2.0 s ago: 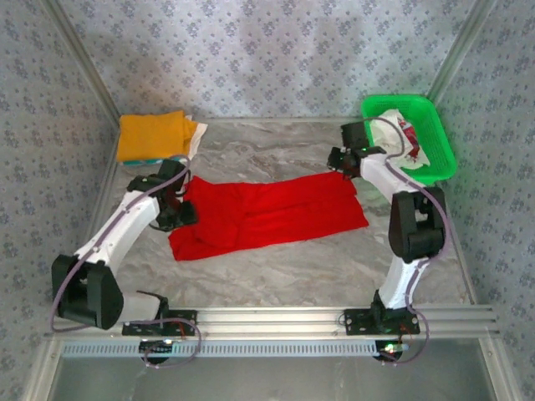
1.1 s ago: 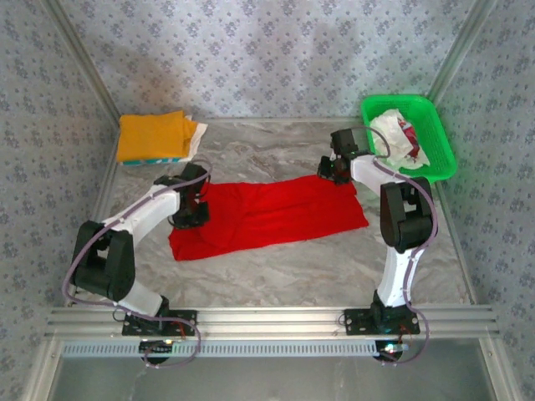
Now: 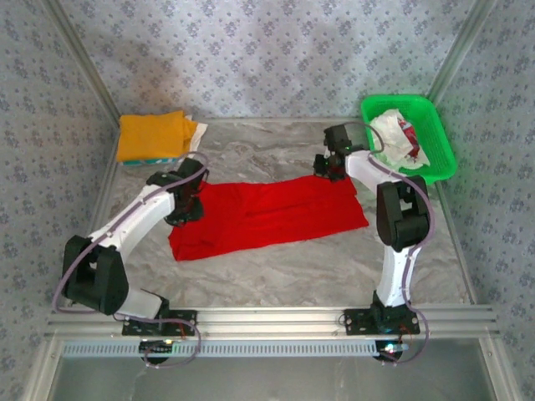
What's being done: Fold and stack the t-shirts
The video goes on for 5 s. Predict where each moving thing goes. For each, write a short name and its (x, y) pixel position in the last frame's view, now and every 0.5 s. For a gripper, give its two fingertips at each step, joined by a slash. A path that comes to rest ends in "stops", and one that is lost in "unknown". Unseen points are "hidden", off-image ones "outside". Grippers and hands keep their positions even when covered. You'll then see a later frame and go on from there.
red t-shirt: (266, 214) (267, 210) (274, 207) (276, 211) (277, 212) (280, 211) (280, 211) (282, 204) (283, 199) (283, 199) (280, 205)
robot's left gripper: (167, 210)/(175, 209) (191, 205)/(193, 204) (224, 154)/(226, 154) (228, 127)/(234, 126) (206, 160)/(213, 157) (237, 147)/(242, 145) (237, 145)/(244, 143) (231, 148)/(239, 145) (230, 150)/(240, 146) (248, 178)/(254, 176) (252, 206)/(255, 205)
robot's right gripper: (316, 169)/(319, 170) (314, 185)/(315, 185) (325, 215)/(326, 215) (301, 208)/(303, 208) (275, 167)/(275, 168) (286, 176)/(287, 176) (294, 168)/(295, 168) (301, 145)/(301, 146) (301, 133)/(301, 133) (307, 147)/(308, 147) (302, 207)/(302, 207)

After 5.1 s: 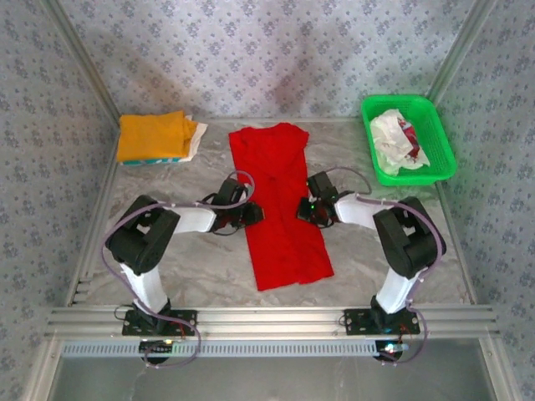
red t-shirt: (279, 206) (273, 216) stops
robot's left gripper: (249, 210)/(251, 209) (226, 212)/(232, 210) (229, 144)/(242, 141) (230, 154)/(244, 153) (231, 158)/(242, 157) (238, 156)/(239, 156) (236, 160)/(236, 160) (231, 150)/(242, 148) (234, 156)/(243, 155) (241, 154)/(241, 154) (233, 153)/(242, 151)
robot's right gripper: (297, 215)/(298, 215) (298, 219)/(301, 220) (287, 185)/(296, 187) (293, 183)/(303, 186) (294, 183)/(303, 186) (297, 184)/(306, 187) stops

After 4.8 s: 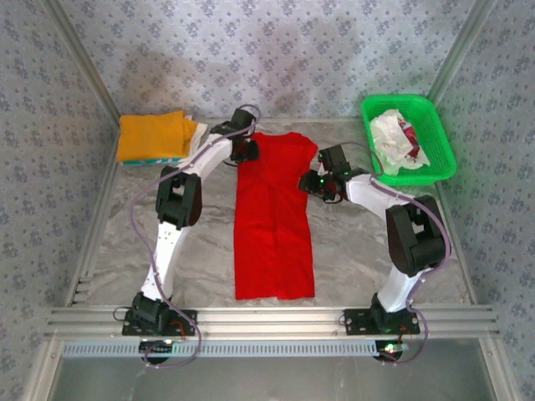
robot's left gripper: (236, 152)/(243, 151) (233, 154)/(243, 152) (240, 157)/(242, 157) (240, 157)/(240, 157) (238, 156)/(238, 156) (236, 148)/(236, 148) (228, 162)/(228, 162) (225, 169)/(229, 168) (221, 143)/(234, 141) (227, 140)/(241, 139) (238, 142)/(239, 142)
robot's right gripper: (299, 183)/(308, 187) (299, 183)/(308, 187) (299, 184)/(308, 188) (299, 184)/(308, 187) (298, 184)/(308, 188) (299, 184)/(308, 188) (298, 184)/(307, 188) (297, 172)/(307, 177) (300, 156)/(309, 160) stops

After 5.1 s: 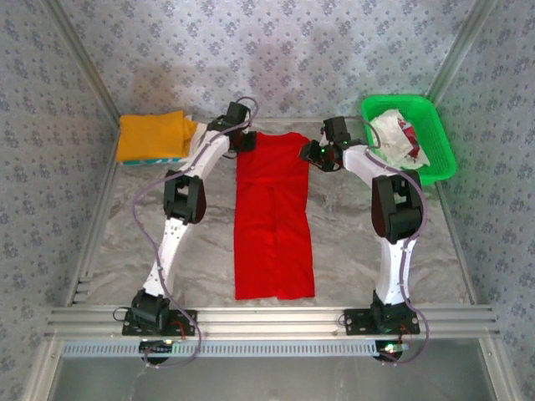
red t-shirt: (273, 216) (269, 211) (268, 210) (268, 210) (268, 210) (268, 210) (268, 210) (267, 210) (268, 206) (268, 198) (268, 190)
robot's left gripper: (238, 141)/(238, 141) (227, 139)/(228, 139) (225, 138)/(225, 138) (226, 132)/(226, 132) (224, 131)/(224, 131) (214, 139)/(214, 139) (206, 138)/(215, 135) (191, 150)/(204, 145) (237, 175)/(238, 174) (243, 151)/(246, 150) (194, 141)/(209, 136)
robot's right gripper: (300, 153)/(309, 158) (300, 154)/(309, 159) (300, 155)/(309, 160) (300, 155)/(309, 160) (301, 154)/(310, 160) (301, 155)/(310, 161) (300, 155)/(308, 160) (290, 161)/(291, 161) (286, 179)/(287, 179) (293, 161)/(293, 161) (293, 157)/(303, 161)

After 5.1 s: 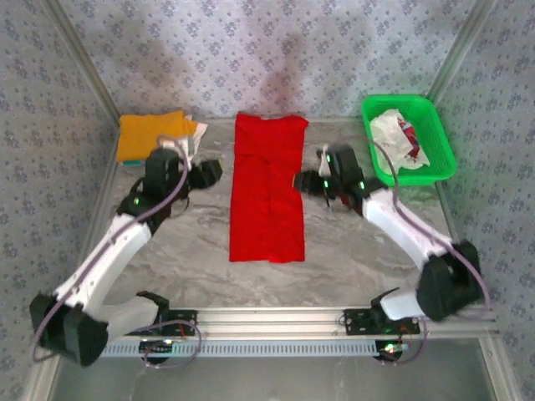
red t-shirt: (268, 189) (268, 189) (268, 189) (268, 189) (268, 189) (268, 189) (269, 188) (269, 187) (270, 177) stops
robot's left gripper: (187, 165)/(204, 159) (204, 245)/(219, 240) (212, 248)/(226, 244) (219, 247)/(230, 244) (228, 244)/(229, 244) (227, 243)/(227, 243) (228, 249)/(228, 249) (225, 243)/(225, 243) (228, 197)/(228, 197) (221, 168)/(234, 166) (222, 171)/(229, 170)
robot's right gripper: (293, 181)/(304, 183) (302, 245)/(314, 250) (297, 245)/(308, 250) (295, 246)/(306, 250) (293, 246)/(303, 251) (289, 254)/(291, 255) (295, 257)/(296, 257) (304, 253)/(305, 253) (295, 199)/(296, 200) (288, 167)/(293, 169) (295, 175)/(298, 176)

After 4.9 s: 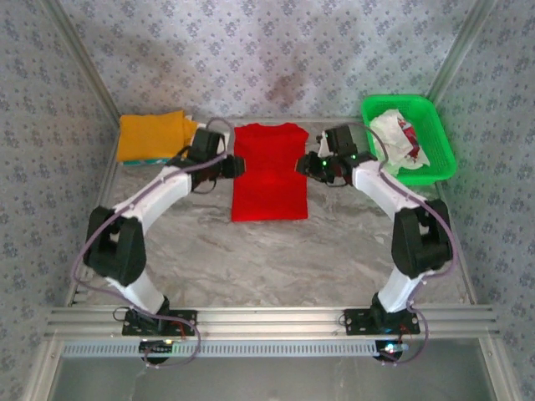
red t-shirt: (270, 173) (270, 173) (272, 175) (272, 195) stops
robot's left gripper: (217, 161)/(227, 160) (229, 204)/(233, 203) (235, 206)/(237, 205) (234, 228)/(236, 227) (211, 227)/(221, 222) (217, 247)/(229, 241) (222, 241)/(234, 236) (223, 240)/(235, 235) (227, 241)/(232, 239) (228, 238)/(228, 238) (227, 239)/(227, 239)
robot's right gripper: (295, 167)/(302, 170) (286, 208)/(286, 208) (287, 215)/(288, 215) (289, 237)/(290, 238) (300, 232)/(306, 235) (304, 239)/(311, 242) stops

